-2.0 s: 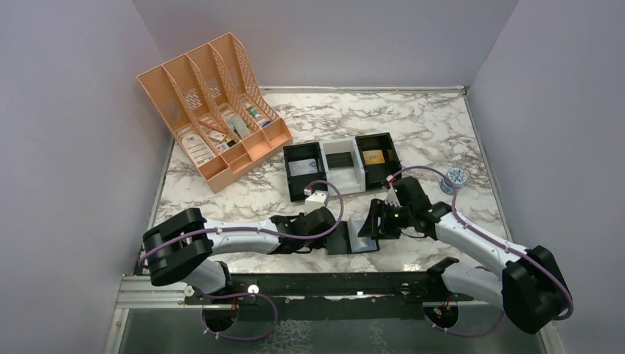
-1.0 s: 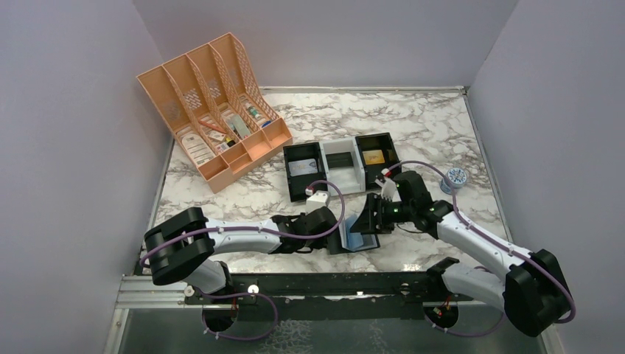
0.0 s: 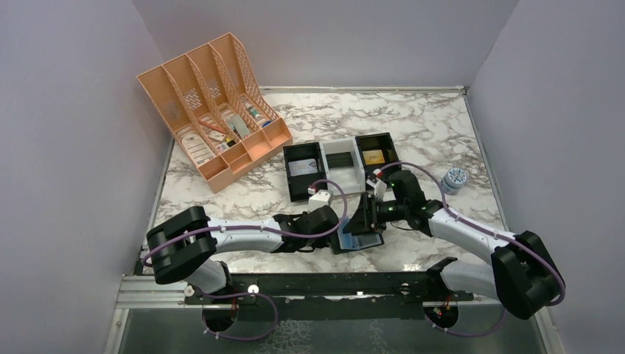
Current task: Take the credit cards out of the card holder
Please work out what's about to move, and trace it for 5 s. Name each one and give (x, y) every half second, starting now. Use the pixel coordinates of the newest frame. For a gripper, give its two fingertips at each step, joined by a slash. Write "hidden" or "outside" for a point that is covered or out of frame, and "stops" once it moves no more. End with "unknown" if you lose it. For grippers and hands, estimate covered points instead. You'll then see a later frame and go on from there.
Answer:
robot's left gripper: (326, 237)/(327, 237) (326, 237)/(326, 237) (320, 235)/(326, 236) (324, 227)/(330, 227) (341, 231)/(348, 232) (336, 239)/(340, 239) stops
robot's right gripper: (344, 230)/(352, 233) (339, 235)/(346, 237) (346, 209)/(356, 210) (351, 221)/(360, 222) (360, 214)/(369, 215) (350, 232)/(357, 232) (349, 232)/(355, 233) stops

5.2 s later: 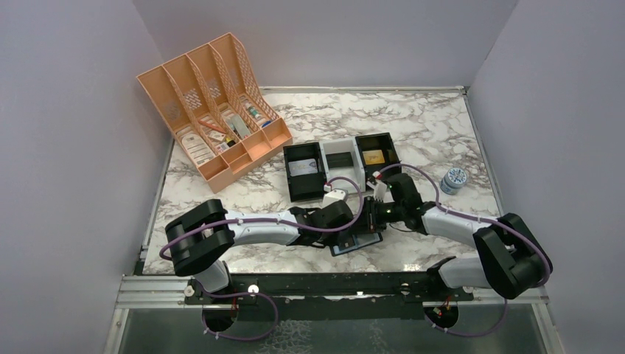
black credit card: (348, 235) (352, 234) (356, 234) (358, 233) (359, 233) (360, 233) (360, 233) (363, 232) (364, 221) (374, 208) (382, 210)
robot's left gripper: (335, 237)/(336, 238) (335, 237)/(336, 238) (333, 236)/(336, 236) (348, 229)/(352, 230) (340, 240)/(340, 240) (343, 239)/(343, 239) (342, 239)/(342, 239) (342, 239)/(342, 239) (341, 237)/(341, 237) (322, 233)/(327, 234) (316, 222)/(329, 224)
robot's right gripper: (349, 231)/(350, 232) (353, 231)/(353, 231) (358, 230)/(359, 231) (359, 232)/(360, 233) (358, 232)/(360, 233) (357, 234)/(358, 234) (358, 233)/(359, 233) (356, 235)/(358, 236) (362, 223)/(363, 223) (377, 213)/(378, 213) (385, 212)/(386, 212)

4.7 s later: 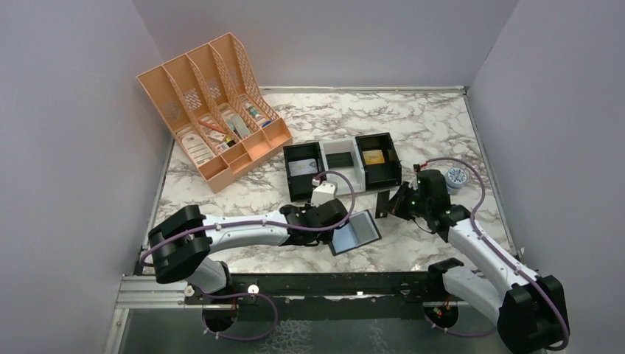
black credit card: (382, 204) (383, 215) (379, 217) (377, 178) (333, 173) (341, 162) stops
robot's left gripper: (321, 228)/(330, 230) (306, 219)/(321, 221) (294, 214)/(312, 216) (265, 184)/(294, 184) (238, 177)/(268, 177) (228, 180)/(260, 178) stops
robot's right gripper: (383, 207)/(384, 208) (385, 219)/(386, 219) (379, 222)/(380, 223) (372, 172)/(373, 172) (328, 184)/(329, 183) (364, 149)/(364, 148) (347, 160)/(347, 158) (346, 157)/(346, 156) (344, 155)/(344, 154) (339, 148)/(340, 147) (339, 153)/(339, 151)

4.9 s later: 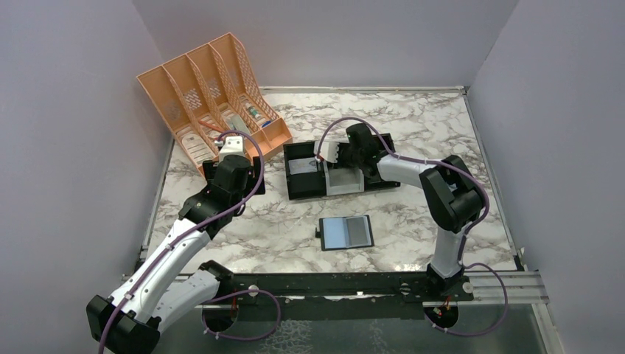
robot's left gripper: (225, 179)/(256, 177) (225, 179)/(257, 177) (225, 179)/(257, 177) (225, 180)/(257, 178) (226, 180)/(257, 178) (226, 180)/(258, 179) (225, 179)/(257, 177) (223, 178)/(255, 176) (225, 178)/(257, 177) (302, 199)/(327, 210) (322, 228)/(347, 236)
robot's right gripper: (339, 153)/(339, 152) (338, 151)/(338, 150) (341, 153)/(341, 152) (341, 156)/(342, 151) (343, 163)/(344, 154) (340, 154)/(348, 139) (341, 185)/(359, 179) (329, 231)/(346, 225) (325, 230)/(344, 223) (349, 217)/(367, 215) (352, 232)/(365, 231)

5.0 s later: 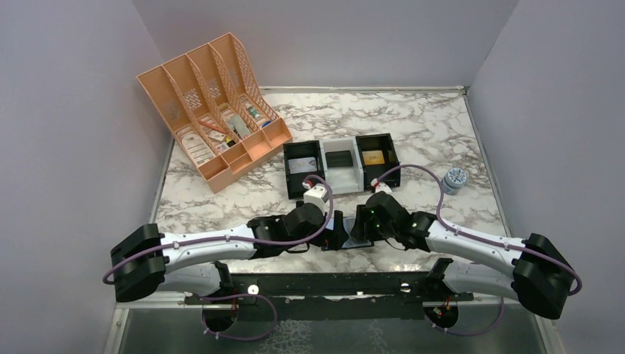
robot's left gripper: (322, 228)/(347, 236) (326, 237)/(332, 238) stops
robot's right gripper: (352, 232)/(365, 231) (353, 231)/(366, 230) (354, 232)/(366, 232) (355, 231)/(367, 231) (357, 228)/(369, 228) (355, 229)/(366, 229) (354, 228)/(365, 228) (348, 226)/(359, 226) (344, 226)/(353, 226) (333, 230)/(342, 229) (341, 220)/(351, 220)

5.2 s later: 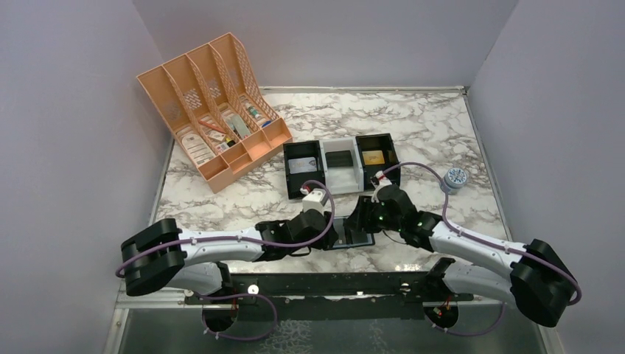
robot's right gripper: (344, 223)/(353, 224) (338, 229)/(345, 230) (339, 232)/(343, 232) (342, 234)/(343, 234) (342, 234)/(343, 234) (343, 233)/(344, 233) (343, 235)/(344, 235) (346, 232)/(347, 232) stops

